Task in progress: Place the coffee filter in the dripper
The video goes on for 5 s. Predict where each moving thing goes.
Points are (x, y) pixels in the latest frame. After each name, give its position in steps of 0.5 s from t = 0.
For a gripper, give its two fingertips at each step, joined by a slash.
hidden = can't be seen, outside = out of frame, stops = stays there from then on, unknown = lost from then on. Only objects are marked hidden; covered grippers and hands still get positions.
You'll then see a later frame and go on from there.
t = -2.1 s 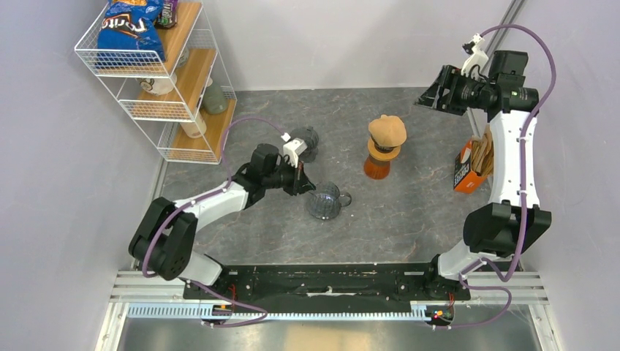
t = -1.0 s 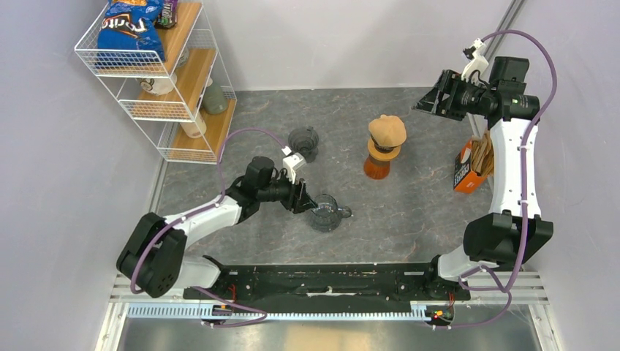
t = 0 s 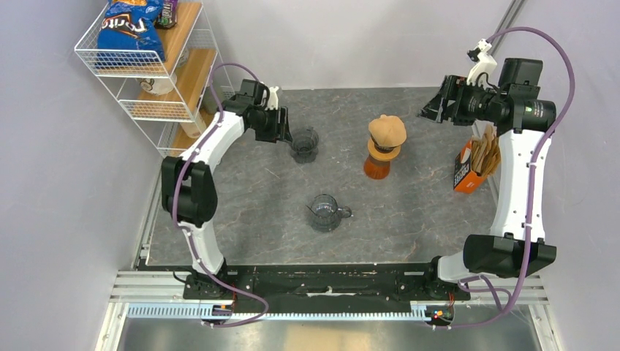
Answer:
dark transparent dripper: (303, 144) (303, 144) (301, 134) (301, 146) (313, 190) (321, 197) stops
robot's left gripper: (277, 141)/(291, 141) (285, 140)/(294, 140) (293, 131)/(293, 131) (288, 137)/(288, 137) (304, 187)/(304, 187) (312, 187)/(312, 187) (313, 188)/(313, 188) (313, 190)/(313, 190) (308, 190)/(318, 192) (295, 158)/(315, 168) (275, 155)/(293, 165)
robot's right gripper: (419, 113)/(437, 114) (420, 115)/(439, 115) (419, 116)/(439, 116) (416, 126)/(438, 126) (414, 138)/(435, 138) (413, 143)/(434, 143) (413, 145)/(434, 145) (413, 145)/(434, 145) (412, 146)/(434, 146) (420, 136)/(443, 132) (452, 138)/(482, 137)

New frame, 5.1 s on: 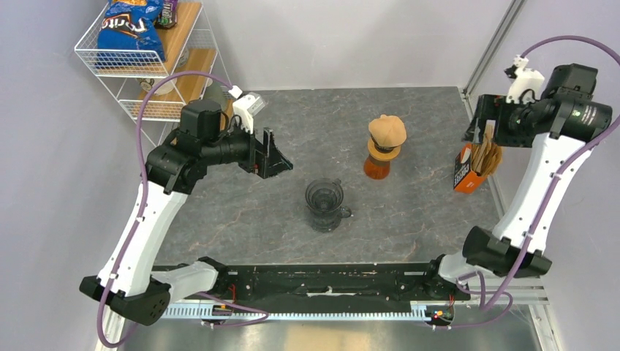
brown paper coffee filter: (492, 152) (492, 152) (492, 152) (492, 152) (492, 152) (492, 152) (492, 152) (496, 150) (504, 147) (512, 137) (500, 96)
robot's left gripper: (273, 155)/(292, 165) (270, 154)/(288, 165) (277, 152)/(294, 161) (280, 151)/(296, 159) (281, 150)/(297, 158) (281, 150)/(297, 157) (281, 151)/(296, 157) (282, 152)/(297, 157) (281, 152)/(296, 156) (282, 150)/(297, 154) (275, 141)/(291, 148)
robot's right gripper: (463, 138)/(493, 139) (500, 138)/(513, 140) (500, 183)/(508, 185) (497, 181)/(502, 182) (501, 170)/(504, 171) (497, 171)/(501, 172) (496, 170)/(500, 171) (493, 169)/(497, 170) (493, 168)/(493, 168) (512, 161)/(512, 161) (485, 113)/(485, 113)

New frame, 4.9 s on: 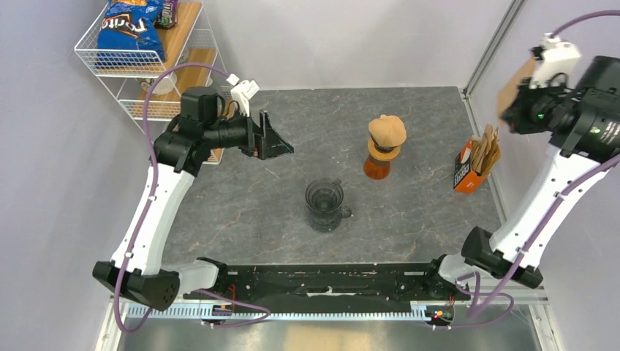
brown paper coffee filter: (517, 89) (369, 144) (330, 188) (324, 189) (317, 189) (314, 187) (311, 184) (312, 195) stops
robot's left gripper: (277, 143)/(292, 149) (270, 123)/(284, 140) (302, 151)/(310, 169) (302, 174)/(308, 191) (276, 187)/(280, 214) (292, 181)/(294, 198) (302, 185)/(302, 185) (294, 200)/(294, 200) (299, 198)/(299, 198) stops
robot's right gripper: (503, 114)/(503, 114) (390, 155)/(390, 155) (359, 183)/(359, 183) (353, 187)/(353, 187) (345, 182)/(345, 182) (339, 183)/(339, 183) (336, 186)/(336, 186) (344, 187)/(343, 165) (329, 203)/(327, 187) (328, 197)/(326, 185) (322, 196)/(321, 184)

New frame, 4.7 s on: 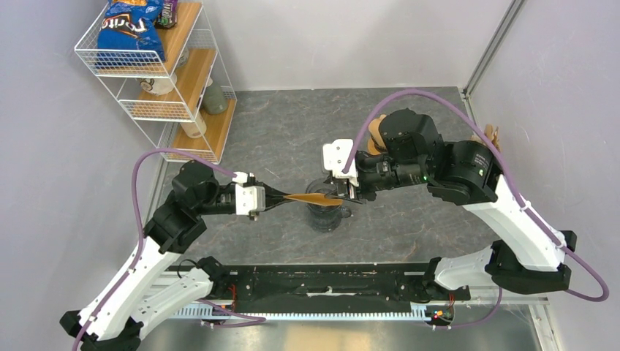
brown paper coffee filter: (313, 200) (313, 189) (316, 160) (313, 158) (315, 169) (315, 171) (316, 172) (320, 180) (323, 197) (322, 186) (317, 162)
robot's left gripper: (298, 197)/(298, 197) (300, 193)/(300, 193) (274, 153)/(287, 188) (291, 145)/(300, 173) (302, 155)/(306, 172) (302, 157)/(304, 167) (303, 168)/(303, 168) (311, 193)/(311, 193) (311, 209)/(311, 209) (302, 179)/(303, 216) (296, 149)/(308, 184)
robot's right gripper: (324, 195)/(324, 183) (318, 186)/(318, 186) (320, 164)/(320, 164) (315, 163)/(315, 163) (316, 160)/(316, 160) (315, 162)/(315, 162) (317, 168)/(323, 156) (324, 184)/(327, 162) (319, 197)/(319, 173) (320, 175)/(320, 175) (318, 154)/(318, 154)

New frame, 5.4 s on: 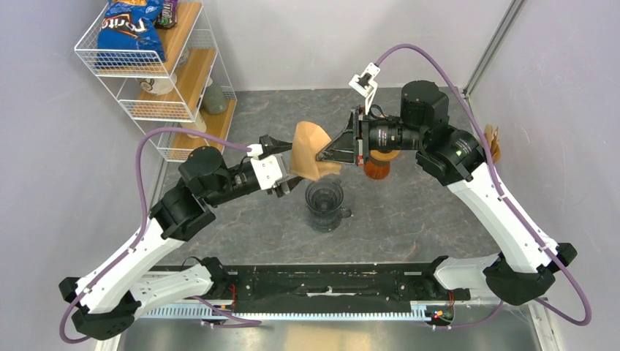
brown paper coffee filter: (313, 152) (312, 157) (313, 167) (315, 175) (318, 179) (326, 171) (333, 174) (328, 185) (324, 193) stops
robot's left gripper: (303, 145)/(313, 171) (310, 164)/(310, 164) (313, 179)/(313, 179) (314, 188)/(314, 188) (313, 177)/(314, 195) (295, 173)/(303, 207) (279, 179)/(288, 212) (277, 181)/(287, 212) (273, 176)/(290, 197) (279, 174)/(298, 181) (290, 183)/(310, 190)
robot's right gripper: (317, 155)/(317, 155) (315, 159)/(317, 155) (316, 166)/(320, 155) (320, 170)/(322, 153) (320, 165)/(320, 165) (331, 156)/(331, 156) (344, 163)/(344, 163) (338, 177)/(338, 177) (329, 190)/(342, 176) (332, 188)/(348, 174) (331, 195)/(347, 179)

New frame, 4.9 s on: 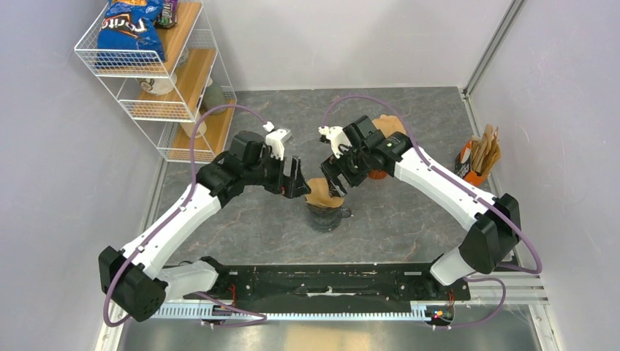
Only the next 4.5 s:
robot's left gripper: (290, 182)/(309, 190) (291, 191)/(310, 197) (292, 191)/(312, 198) (286, 177)/(304, 186) (273, 169)/(292, 176) (273, 169)/(291, 176) (273, 169)/(292, 176) (273, 169)/(292, 176) (273, 169)/(291, 176) (269, 153)/(290, 161)
robot's right gripper: (331, 194)/(347, 179) (331, 196)/(347, 182) (329, 196)/(347, 181) (327, 199)/(343, 181) (327, 199)/(343, 181) (327, 200)/(342, 182) (327, 200)/(343, 182) (326, 196)/(342, 177) (327, 185)/(344, 165) (349, 157)/(372, 138)

